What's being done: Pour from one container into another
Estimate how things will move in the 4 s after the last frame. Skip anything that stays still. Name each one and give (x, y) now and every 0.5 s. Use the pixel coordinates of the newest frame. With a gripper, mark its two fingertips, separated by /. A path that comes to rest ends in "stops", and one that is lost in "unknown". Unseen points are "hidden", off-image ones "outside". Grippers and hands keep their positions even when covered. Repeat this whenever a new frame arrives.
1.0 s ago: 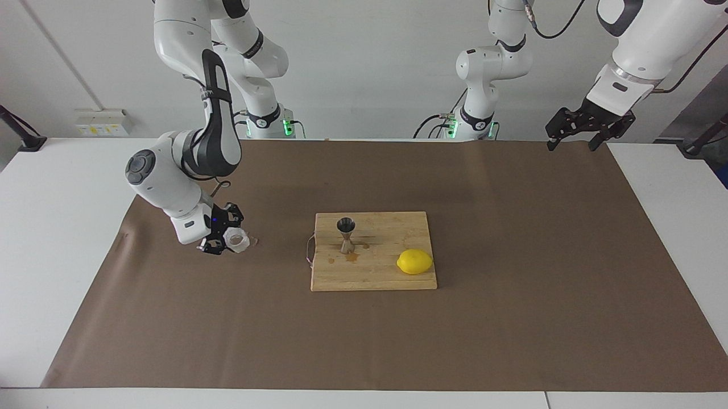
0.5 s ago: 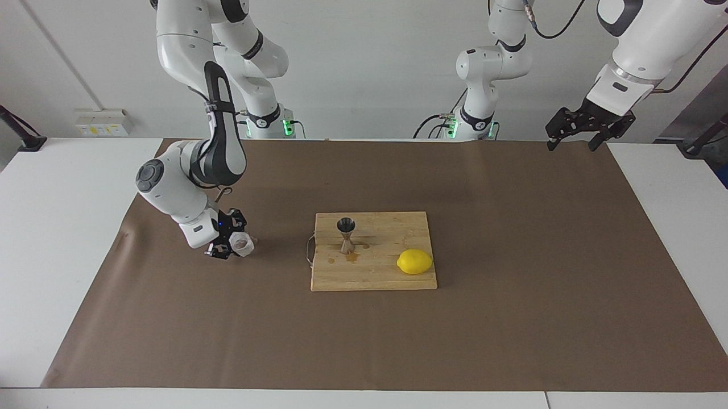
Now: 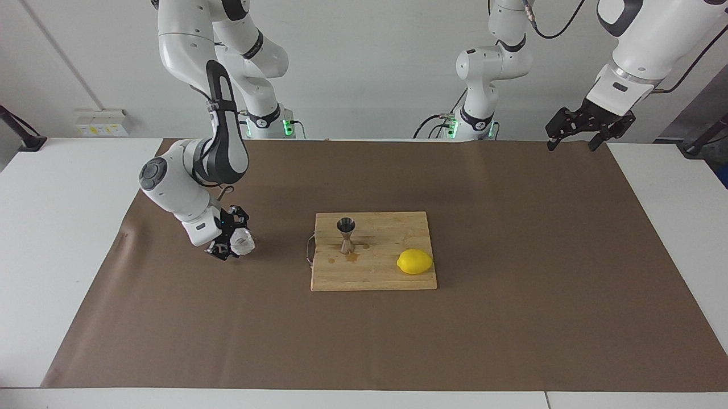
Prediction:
robot's right gripper: (237, 256)/(249, 234) (230, 251)/(249, 224) (216, 225)/(244, 202) (190, 214)/(228, 198) (199, 189)/(239, 187) (192, 159)/(232, 161) (196, 157)/(237, 159) (195, 156)/(235, 158) (191, 156)/(231, 158)

